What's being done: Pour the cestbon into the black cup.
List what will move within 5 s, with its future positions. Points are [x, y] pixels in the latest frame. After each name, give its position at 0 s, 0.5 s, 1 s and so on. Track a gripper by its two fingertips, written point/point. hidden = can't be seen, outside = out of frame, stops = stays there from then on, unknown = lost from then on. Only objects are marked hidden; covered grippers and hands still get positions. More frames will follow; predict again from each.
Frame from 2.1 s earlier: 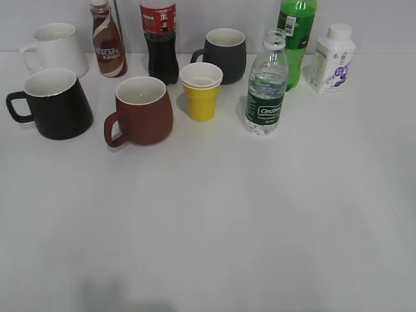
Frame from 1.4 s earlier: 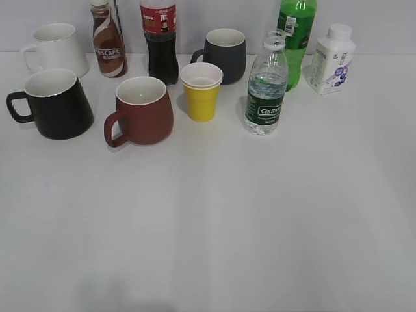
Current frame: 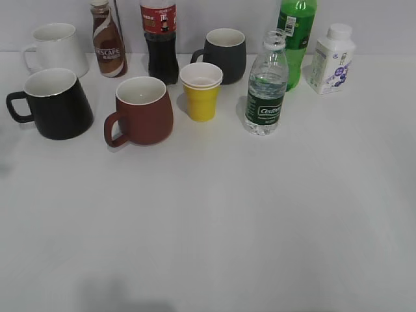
black mug with white interior: [55, 104] [55, 104] [55, 104] [55, 104] [55, 104] [57, 104] [53, 90] [42, 59] [36, 40] [36, 37] [47, 50]
robot's left gripper: outside outside outside/[10, 123] outside/[20, 109] [6, 108]/[26, 105] [9, 103]/[24, 101] [27, 96]/[29, 96] [3, 42]/[5, 42] outside outside outside
robot's right gripper: outside outside outside outside outside outside outside outside [304, 76]/[344, 68] [272, 111]/[311, 103] [245, 95]/[280, 90]

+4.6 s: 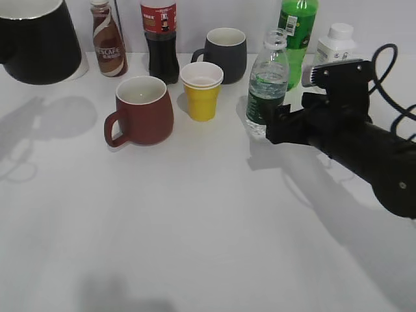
black mug with white interior: [36, 37] [51, 54] [83, 76] [157, 112] [168, 125] [168, 125] [168, 126] [167, 127] [127, 104] [82, 77] [43, 59]
clear Cestbon water bottle: [268, 86] [264, 85] [257, 66] [242, 11] [233, 35] [230, 38] [227, 24] [226, 23] [246, 24] [269, 26] [291, 30]
robot's left gripper: outside [3, 20]/[6, 21] [54, 43]/[56, 43] [136, 70]/[138, 72] [143, 85]/[145, 86] [143, 85]/[145, 86] [143, 85]/[145, 86] [143, 86]/[144, 87] [143, 85]/[145, 87] [88, 41]/[90, 42] [1, 45]/[3, 45]
robot's right gripper: [265, 108]/[303, 101] [240, 95]/[270, 91] [234, 80]/[257, 68] [231, 44]/[246, 11] [211, 57]/[214, 17] [225, 51]/[221, 13] [228, 27]/outside [228, 25]/outside [225, 39]/[237, 2] [220, 12]/[248, 2] [264, 26]/[291, 21]

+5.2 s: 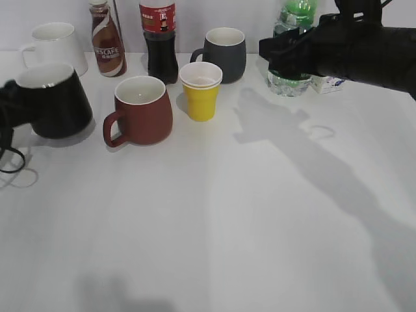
black mug with white interior: [53, 100] [59, 109] [62, 112] stops
clear Cestbon water bottle: [292, 47] [292, 49] [292, 49] [292, 49] [291, 55] [289, 80] [288, 98] stops
robot's left gripper: [19, 86]/[21, 86] [28, 98]/[31, 98] [26, 99]/[38, 99] [14, 101]/[28, 101] [5, 114]/[20, 114] outside/[8, 99] outside/[14, 98] outside outside stops
robot's right gripper: [265, 46]/[292, 40] [265, 50]/[292, 45] [266, 50]/[292, 45] [266, 50]/[292, 45] [262, 54]/[288, 48] [268, 99]/[293, 94] [262, 99]/[296, 92] [291, 16]/[336, 5] outside outside outside

